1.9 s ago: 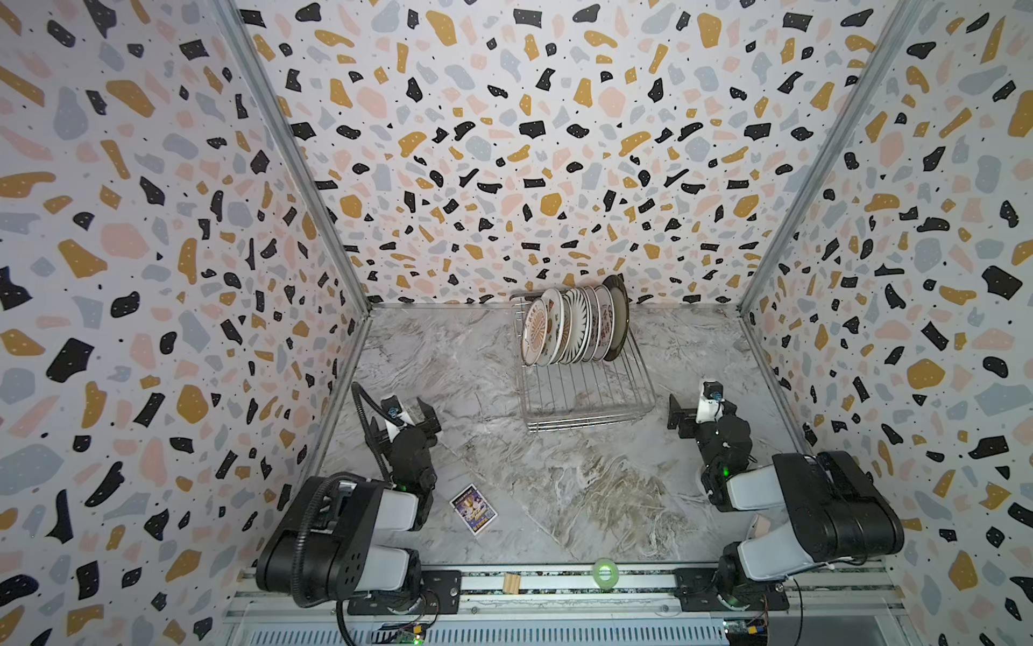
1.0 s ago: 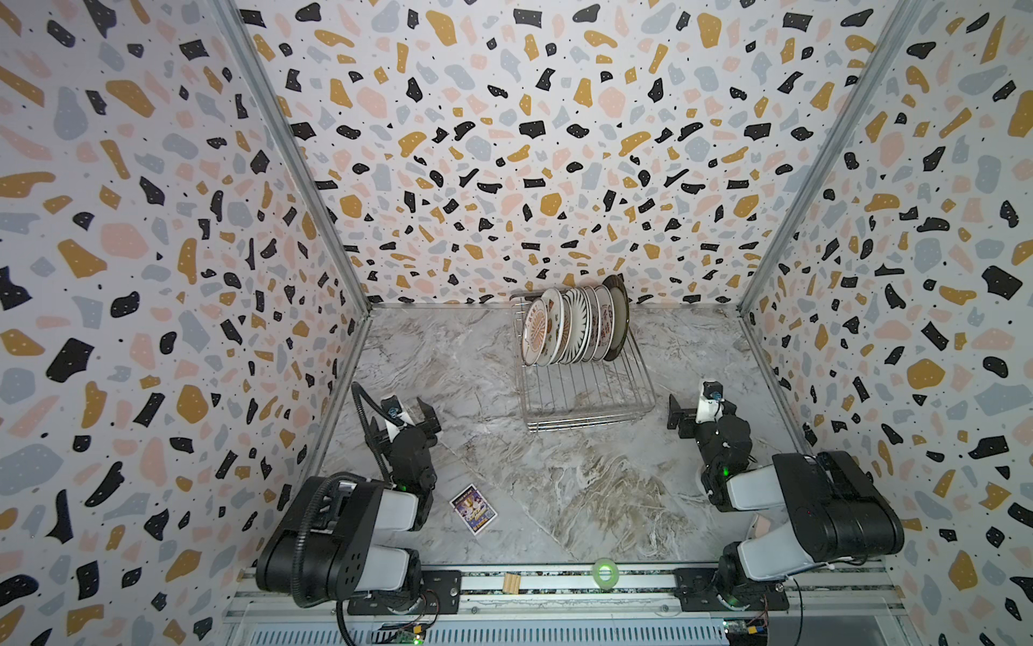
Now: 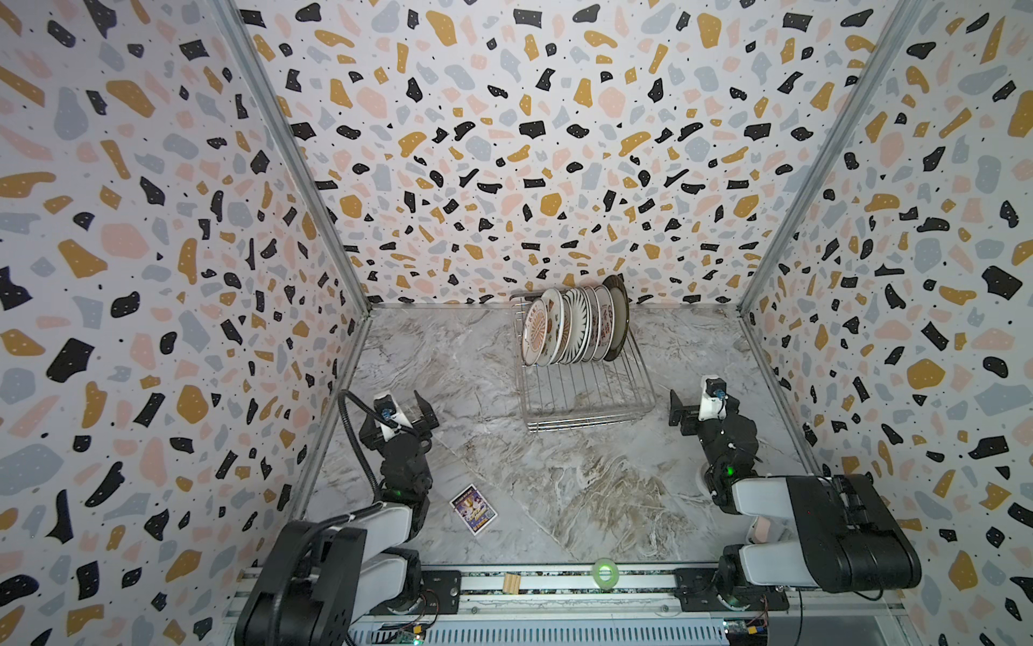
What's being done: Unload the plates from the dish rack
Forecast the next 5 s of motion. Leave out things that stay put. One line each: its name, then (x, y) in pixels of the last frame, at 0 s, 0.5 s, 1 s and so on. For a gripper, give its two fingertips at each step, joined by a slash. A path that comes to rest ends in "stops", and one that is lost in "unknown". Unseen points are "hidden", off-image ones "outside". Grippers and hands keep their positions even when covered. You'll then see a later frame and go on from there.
dark-rimmed cream plate: (615, 318) (615, 318) (615, 318) (615, 318) (615, 318) (615, 318) (615, 319) (615, 323) (618, 330) (625, 337) (635, 348)
robot's left gripper: (371, 408)/(414, 392) (386, 391)/(424, 376) (421, 373)/(447, 368) (450, 356)/(470, 357) (500, 345)/(531, 350) (511, 350)/(543, 352) stops
robot's right gripper: (673, 392)/(713, 389) (677, 375)/(718, 372) (662, 368)/(692, 358) (661, 331)/(686, 328) (621, 303)/(649, 304) (619, 304)/(633, 304) (622, 307)/(628, 307) (621, 308)/(625, 307) (627, 318)/(631, 317) (643, 320)/(648, 319) (657, 339)/(662, 339)

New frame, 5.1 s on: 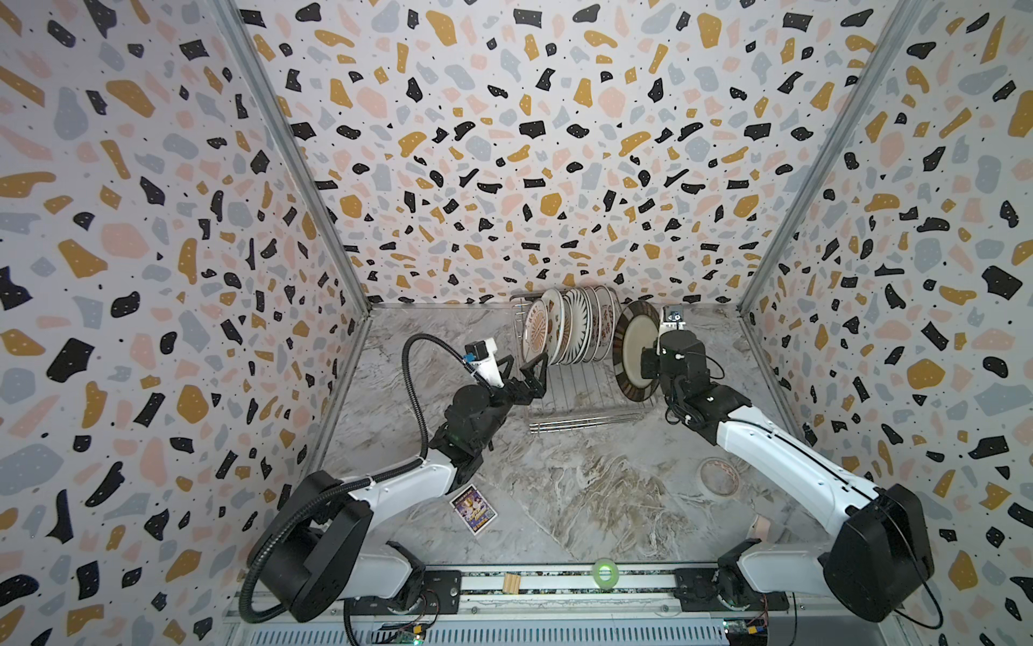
dark-rimmed cream plate: (638, 350) (650, 355) (635, 356) (619, 358) (606, 361) (592, 364) (582, 366) (564, 362) (521, 357) (471, 362) (437, 378)
robot's left gripper: (514, 355)/(545, 354) (514, 356)/(546, 355) (529, 359)/(557, 363) (538, 370)/(563, 372) (551, 371)/(562, 371) (558, 368)/(560, 367) (552, 367)/(554, 366) (534, 365)/(535, 364) (496, 360)/(497, 359) (438, 379)/(438, 377) (420, 402)/(420, 399)
robot's right gripper: (659, 339)/(665, 339) (677, 347)/(682, 347) (680, 355)/(684, 356) (646, 348)/(648, 348) (621, 352)/(623, 353) (617, 352)/(618, 353) (610, 354)/(614, 355) (605, 355)/(619, 354) (601, 364)/(619, 350) (533, 381)/(560, 356) (483, 402)/(510, 374)

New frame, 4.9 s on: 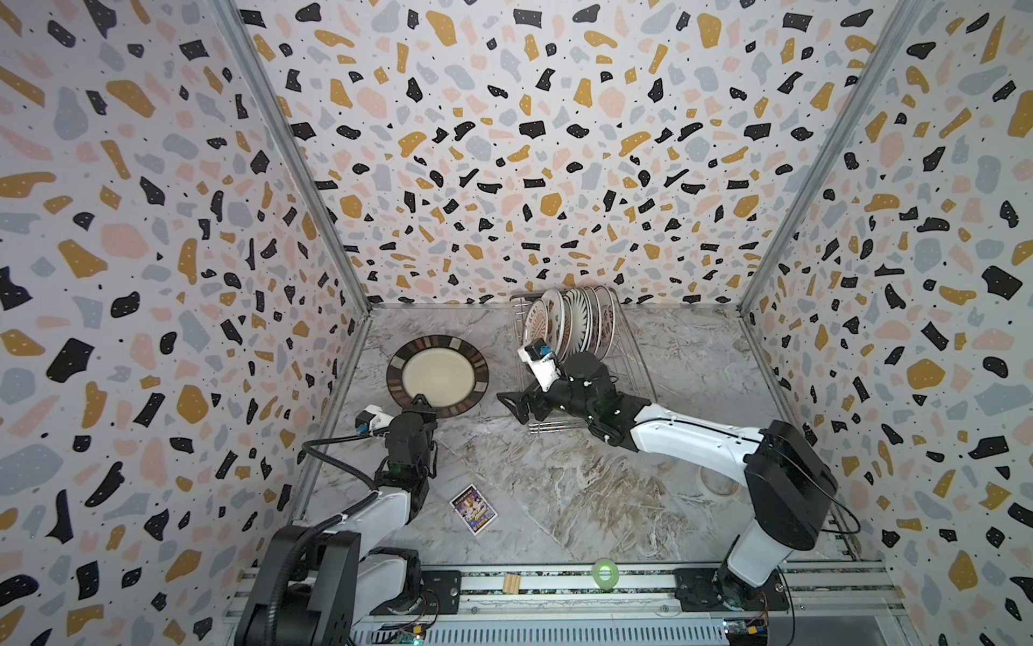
robot's left gripper: (420, 397)/(421, 394) (417, 402)/(417, 399) (416, 403)/(417, 400) (416, 395)/(416, 392) (413, 393)/(413, 385) (409, 403)/(409, 385) (396, 413)/(397, 380) (386, 410)/(390, 377) (414, 381)/(432, 361) (451, 361)/(478, 355) (471, 363)/(500, 360)
robot's right gripper: (497, 396)/(525, 369) (457, 414)/(481, 386) (461, 409)/(487, 381) (459, 400)/(487, 373) (461, 405)/(488, 378) (463, 402)/(492, 375) (470, 403)/(500, 375) (517, 368)/(554, 346) (556, 338)/(594, 325) (557, 327)/(582, 320) (557, 312)/(571, 309)

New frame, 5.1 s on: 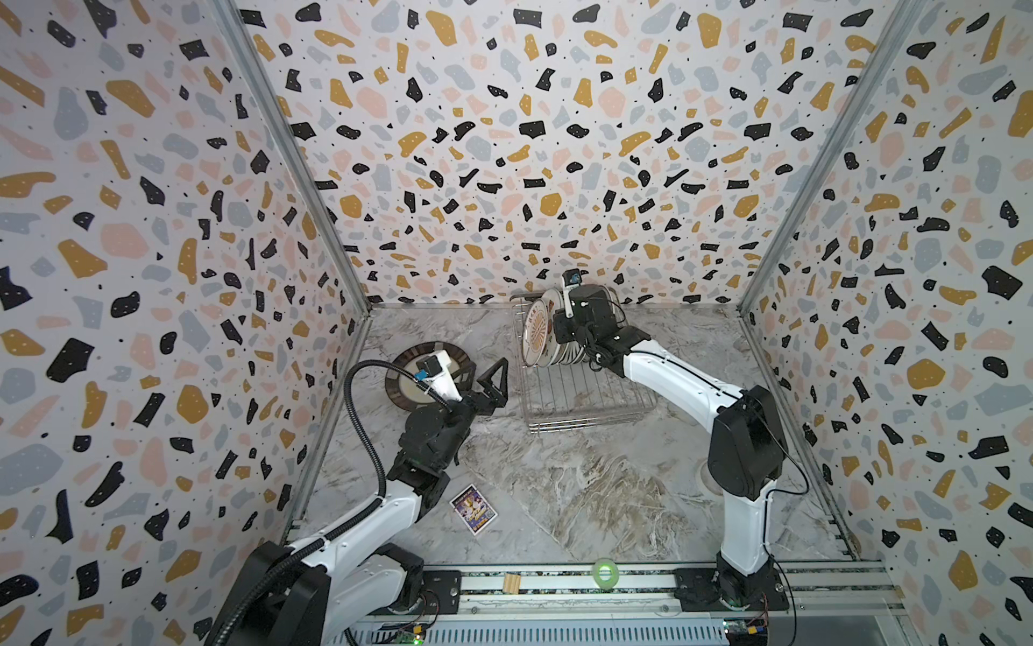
white watermelon-pattern plate: (554, 326) (554, 326) (554, 326) (554, 326) (548, 326) (546, 327) (546, 327) (555, 324) (575, 324) (607, 338) (613, 351)
robot's left gripper: (475, 361)/(505, 360) (482, 363)/(513, 364) (489, 359)/(519, 362) (490, 361)/(518, 363) (485, 361)/(514, 361) (480, 366)/(507, 364) (475, 364)/(502, 361) (474, 366)/(502, 362) (475, 367)/(503, 363) (479, 360)/(509, 362) (504, 366)/(533, 370)
robot's right gripper: (557, 313)/(570, 310) (556, 313)/(566, 311) (555, 318)/(565, 316) (556, 319)/(565, 318) (556, 317)/(562, 316) (555, 316)/(561, 315) (561, 310)/(566, 309) (567, 304)/(572, 303) (591, 303)/(597, 302) (627, 321)/(632, 322) (637, 339)/(640, 340)

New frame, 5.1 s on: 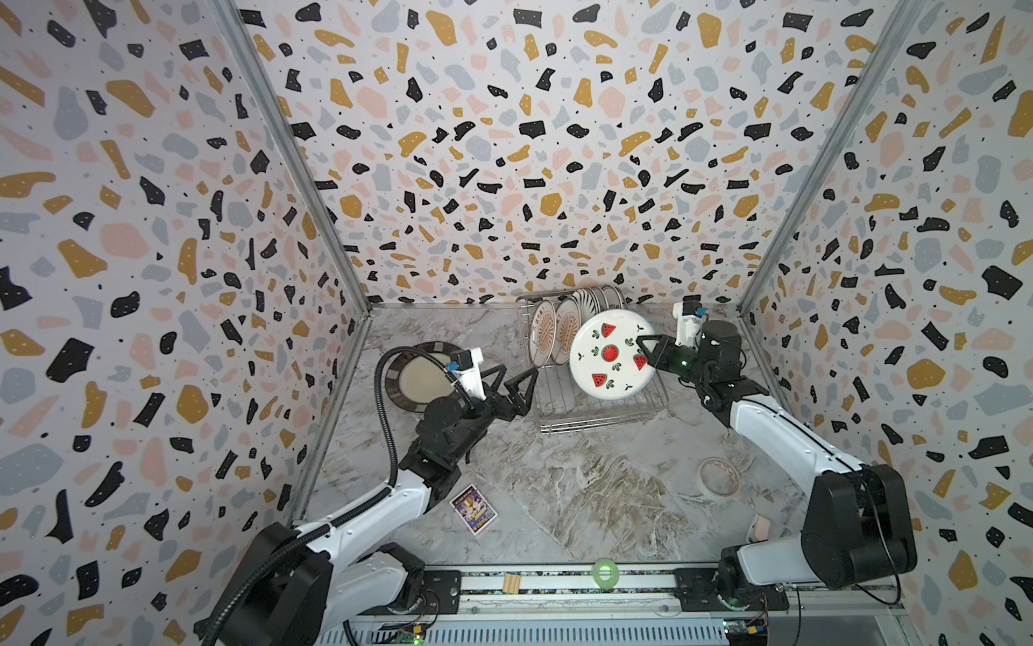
white watermelon-pattern plate: (613, 354) (603, 349) (589, 358) (580, 362) (577, 364) (575, 365) (575, 365) (562, 362) (516, 369) (471, 377) (426, 384)
robot's left gripper: (508, 366)/(537, 371) (532, 370)/(555, 373) (543, 366)/(556, 365) (551, 364)/(554, 363) (550, 363)/(552, 363) (546, 364)/(548, 363) (544, 363)/(546, 362) (531, 361)/(533, 361) (490, 373)/(492, 372) (445, 396)/(446, 394) (407, 406)/(407, 404)
robot's right gripper: (637, 338)/(640, 340) (628, 333)/(630, 333) (613, 338)/(614, 339) (602, 342)/(603, 342) (599, 343)/(601, 343) (592, 346)/(599, 344) (596, 338)/(608, 335) (596, 341)/(613, 337) (580, 349)/(608, 339) (536, 364)/(566, 345) (504, 378)/(534, 355)

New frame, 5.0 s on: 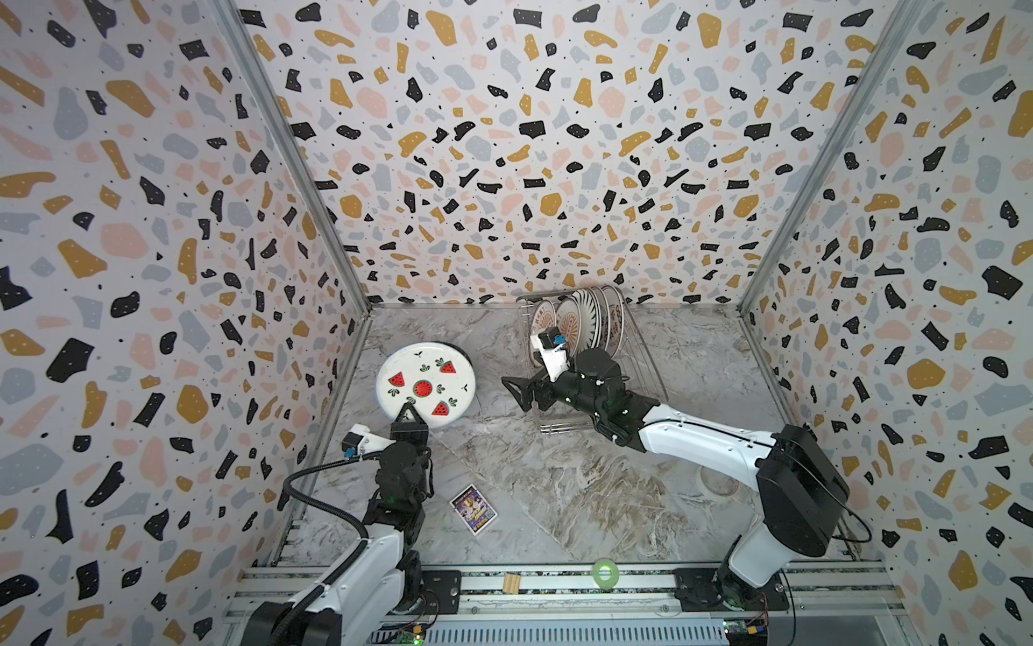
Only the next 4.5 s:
robot's right gripper: (504, 378)/(534, 355) (487, 378)/(514, 353) (478, 379)/(505, 353) stops

